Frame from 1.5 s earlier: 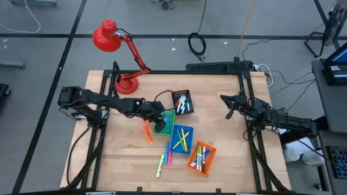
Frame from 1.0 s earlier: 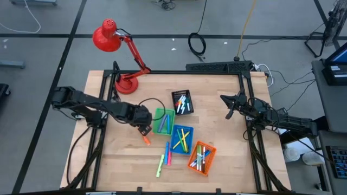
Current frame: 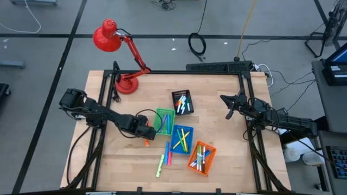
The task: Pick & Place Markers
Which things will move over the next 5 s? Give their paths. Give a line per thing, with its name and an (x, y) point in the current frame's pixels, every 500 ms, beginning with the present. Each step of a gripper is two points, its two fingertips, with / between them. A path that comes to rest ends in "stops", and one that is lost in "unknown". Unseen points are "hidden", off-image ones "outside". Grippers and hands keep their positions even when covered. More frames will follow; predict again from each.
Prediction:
orange marker: (147, 137) (151, 131) (154, 125) (158, 119) (162, 119) (164, 119) (164, 123) stops
robot's left gripper: (142, 134)/(147, 135) (135, 134)/(137, 135) (141, 123)/(143, 124) (164, 114)/(166, 116) (167, 116)/(168, 118) (167, 116)/(168, 118) (166, 116)/(169, 120) (143, 118)/(148, 121) (144, 120)/(149, 122) (141, 126)/(147, 128) (141, 127)/(143, 128)

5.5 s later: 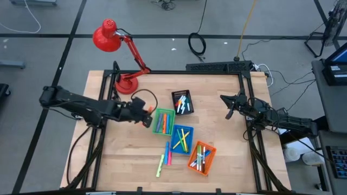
orange marker: (147, 116) (151, 116) (155, 117) (159, 118) (162, 120) (163, 121) stops
robot's left gripper: (150, 113)/(151, 114) (162, 113)/(163, 114) (162, 113)/(163, 115) (164, 115)/(165, 116) (167, 119)/(168, 120) (167, 120)/(170, 124) (165, 140)/(164, 147) (157, 162)/(159, 173) (157, 156)/(164, 165) (155, 163)/(163, 170) (153, 163)/(157, 167)

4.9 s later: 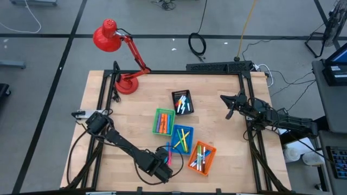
light green marker: hidden hidden (162, 132) (165, 117) (165, 119) stops
robot's left gripper: (152, 163)/(159, 168) (155, 163)/(157, 165) (161, 139)/(162, 140) (163, 114)/(166, 116) (163, 121)/(167, 124) (176, 160)/(177, 166) (172, 158)/(175, 162) (167, 156)/(171, 160) (157, 162)/(161, 165) (141, 164)/(146, 164) (138, 164)/(143, 164)

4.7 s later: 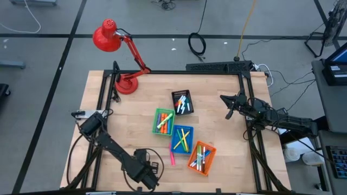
robot's left gripper: (139, 165)/(144, 165) (138, 161)/(143, 162) (139, 159)/(144, 160) (144, 158)/(146, 159) (161, 142)/(163, 144) (163, 119)/(165, 120) (160, 119)/(163, 121) (159, 124)/(167, 131) (174, 154)/(179, 165) (171, 159)/(177, 167) (170, 155)/(177, 162)

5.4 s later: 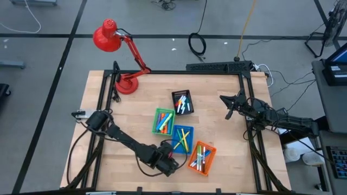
pink marker: (170, 155) (168, 155) (160, 153) (159, 138) (163, 122) (164, 120) (164, 122) stops
robot's left gripper: (161, 157)/(168, 162) (159, 157)/(162, 159) (156, 155)/(158, 157) (157, 139)/(159, 140) (159, 121)/(161, 123) (158, 126)/(160, 128) (158, 122)/(163, 130) (162, 126)/(161, 137) (143, 118)/(140, 127) (139, 115)/(137, 125) (139, 115)/(137, 125)

